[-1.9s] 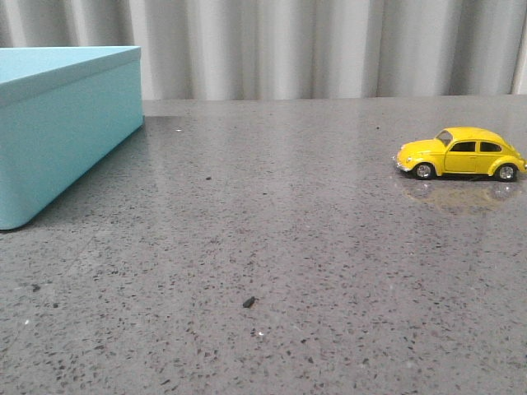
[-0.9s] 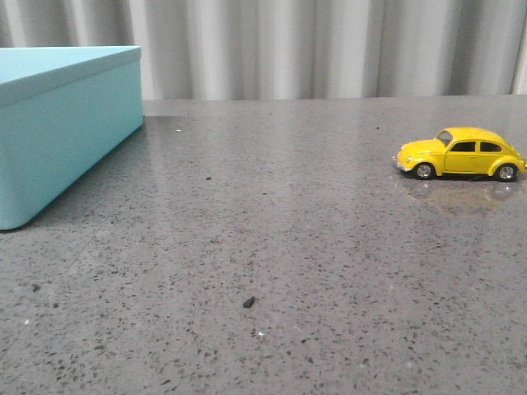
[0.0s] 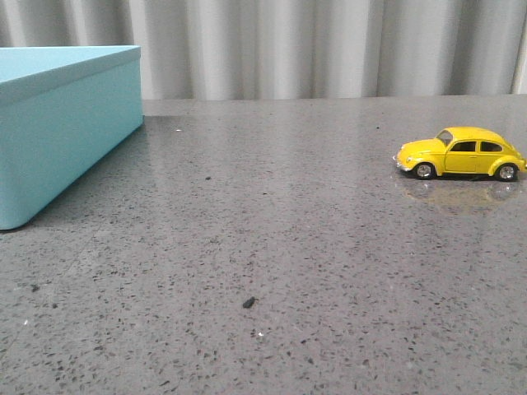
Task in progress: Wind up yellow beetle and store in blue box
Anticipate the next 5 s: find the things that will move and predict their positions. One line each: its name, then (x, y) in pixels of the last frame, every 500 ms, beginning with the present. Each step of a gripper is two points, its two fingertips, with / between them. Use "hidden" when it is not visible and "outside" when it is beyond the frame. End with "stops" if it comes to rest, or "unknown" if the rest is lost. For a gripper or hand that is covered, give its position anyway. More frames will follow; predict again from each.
yellow toy beetle car: (461, 155) (461, 155) (461, 155) (461, 155) (461, 155) (461, 155) (461, 155) (462, 155) (467, 155) (472, 155) (482, 155)
robot's right gripper: outside outside outside outside outside outside (492, 75)/(492, 75) (468, 135)/(468, 135) (462, 150)/(462, 150) (462, 150)/(462, 150) (490, 150)/(490, 150)

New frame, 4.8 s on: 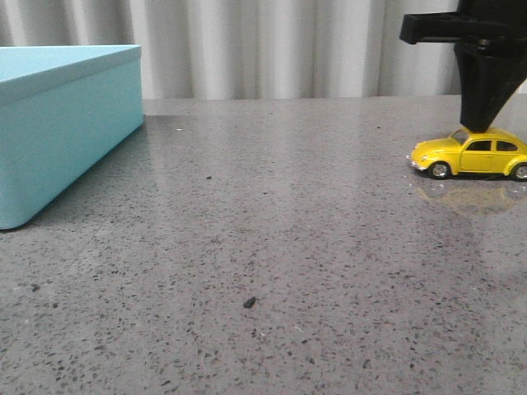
yellow toy beetle car: (475, 155) (491, 155) (507, 156) (509, 156) (452, 155) (396, 154) (282, 156) (153, 158) stops
robot's left gripper: outside outside outside outside outside outside outside outside outside outside (141, 62)/(147, 90)
robot's right gripper: (477, 150)/(477, 150) (499, 151)/(499, 151) (513, 154)/(513, 154) outside outside outside outside outside outside outside outside

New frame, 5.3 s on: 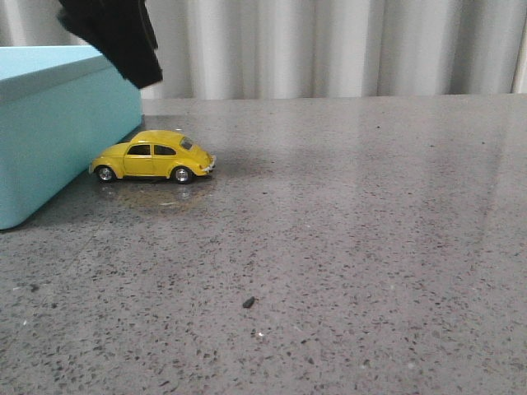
yellow toy beetle car: (153, 158) (153, 158) (153, 158) (153, 158) (154, 158) (156, 157) (171, 120) (179, 16) hidden hidden (12, 77)
robot's left gripper: (165, 90)/(170, 115) (172, 128)/(174, 153) (177, 142)/(174, 169) (181, 168)/(176, 195) (182, 176)/(178, 203) (182, 179)/(179, 198) (197, 141)/(196, 159) (206, 39)/(209, 52) outside (13, 35)/(30, 40) (26, 158)/(42, 164)

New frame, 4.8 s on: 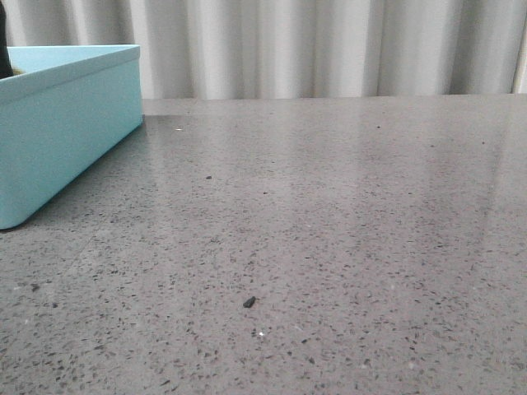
robot's left gripper: (17, 128)/(33, 132) (35, 170)/(50, 175) (36, 174)/(57, 180) (38, 96)/(62, 101) outside outside outside outside outside outside outside

